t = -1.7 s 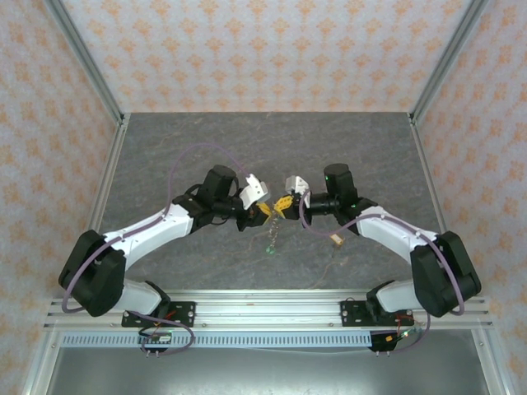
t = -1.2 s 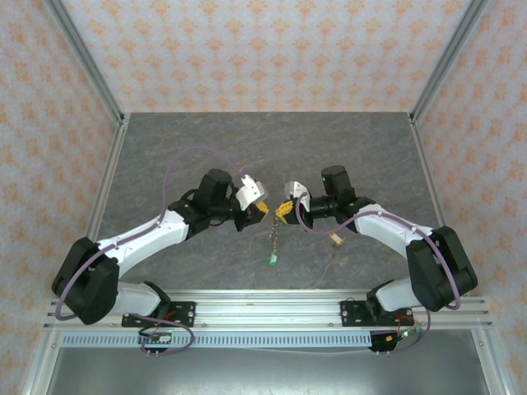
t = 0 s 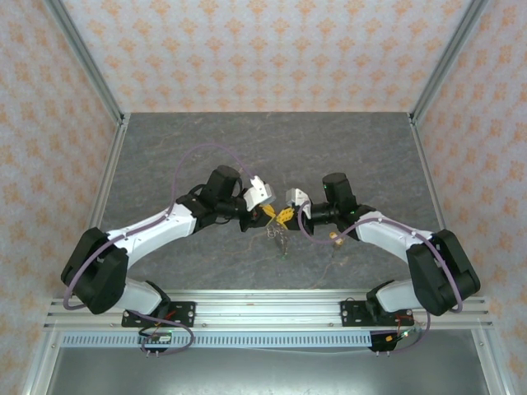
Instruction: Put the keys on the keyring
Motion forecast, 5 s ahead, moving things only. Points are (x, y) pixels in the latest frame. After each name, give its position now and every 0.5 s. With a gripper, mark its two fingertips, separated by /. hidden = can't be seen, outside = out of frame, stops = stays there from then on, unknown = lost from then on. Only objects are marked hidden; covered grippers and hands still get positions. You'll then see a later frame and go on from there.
key with green tag: (285, 255) (274, 254) (267, 257) (272, 260) (274, 260) (284, 256) (280, 258) stops
robot's left gripper: (274, 213)/(275, 217) (272, 213)/(273, 217) (274, 218)/(275, 220) (275, 219)/(275, 221) (275, 221)/(275, 221) (278, 220)/(278, 220) (277, 223)/(277, 223) (275, 220)/(276, 223) (275, 220)/(276, 224) (274, 219)/(275, 226) (273, 216)/(275, 225)

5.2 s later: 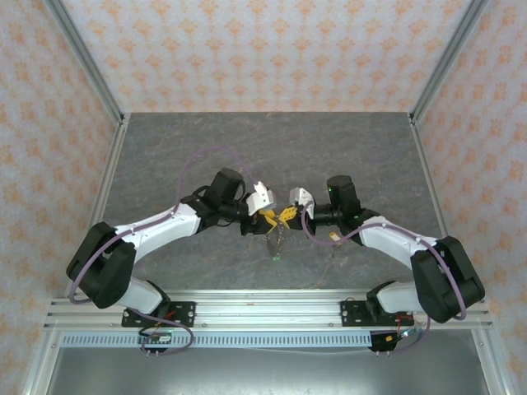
key with green tag: (277, 258) (275, 257) (274, 256) (276, 257) (276, 259) (279, 257) (287, 254) (285, 255) (281, 257) (288, 255) (285, 256)

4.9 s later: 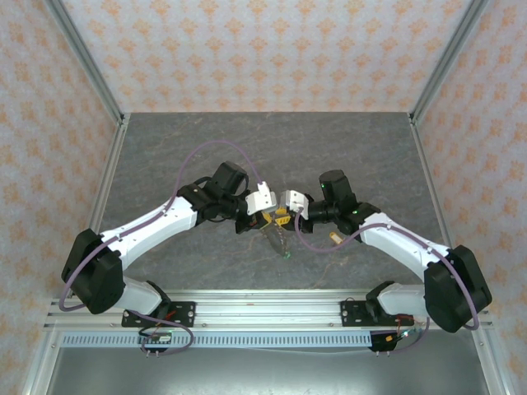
large metal keyring with yellow handle: (275, 235) (272, 235) (273, 236) (274, 237) (274, 237) (275, 236) (275, 237) (273, 236) (267, 235) (265, 238) (263, 243)
key with green tag: (287, 255) (279, 257) (278, 258) (278, 258) (281, 256) (284, 256) (280, 259) (277, 257) (272, 256) (268, 258) (269, 263)
key with blue tag: (278, 222) (277, 223) (277, 223) (277, 223) (278, 223) (278, 222) (277, 222) (277, 222) (271, 222) (270, 226) (272, 231)
robot's right gripper: (276, 221)/(277, 214) (275, 223)/(275, 215) (275, 219)/(275, 219) (277, 220)/(277, 220) (276, 217)/(276, 217) (276, 217)/(276, 217) (275, 218)/(275, 218) (277, 219)/(278, 212) (328, 174)/(338, 175) (336, 227)/(346, 231) (336, 238)/(342, 241)

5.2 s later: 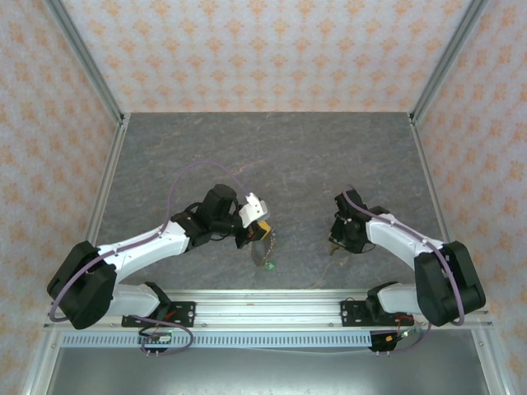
key with yellow tag: (335, 246) (338, 252) (338, 253) (338, 253) (338, 253) (338, 253) (329, 241) (306, 227) (292, 231) (284, 232) (278, 233)
robot's right gripper: (335, 240)/(342, 244) (338, 243)/(342, 245) (339, 243)/(344, 246) (341, 245)/(343, 245) (341, 246)/(343, 247) (342, 247)/(343, 247) (332, 229)/(332, 229) (309, 220)/(309, 220) (293, 225)/(293, 225) (282, 228)/(282, 228) (275, 228)/(275, 228)

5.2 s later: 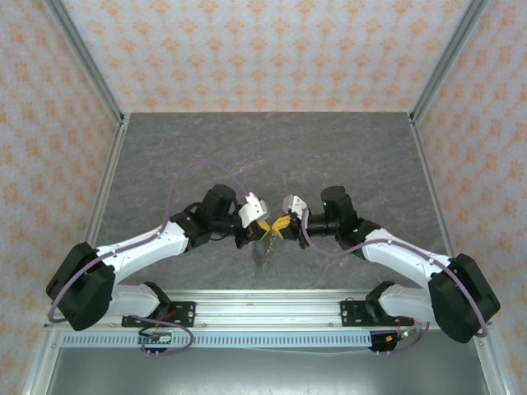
key with green tag: (265, 267) (264, 267) (260, 268) (263, 266) (265, 264) (266, 267) (268, 270) (270, 270) (275, 269) (278, 268) (274, 267)
robot's right gripper: (274, 228)/(274, 228) (271, 227)/(271, 227) (268, 228)/(268, 228) (266, 224)/(266, 224) (273, 222)/(273, 222) (284, 223)/(286, 219) (283, 226)/(284, 222) (277, 229)/(277, 225) stops

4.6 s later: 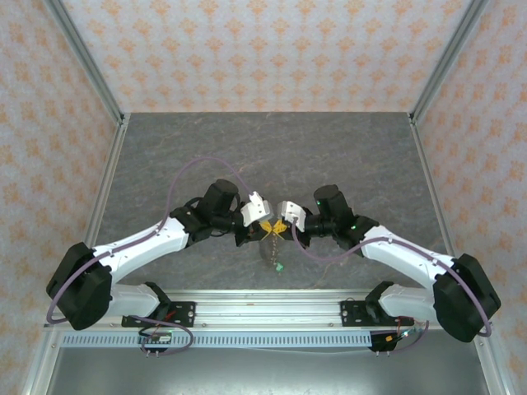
robot's left gripper: (270, 228)/(271, 231) (273, 229)/(273, 229) (274, 228)/(274, 228) (272, 226)/(273, 228) (270, 218)/(273, 224) (271, 218)/(274, 226) (269, 216)/(272, 226) (272, 221)/(273, 228) (273, 227)/(273, 227) stops

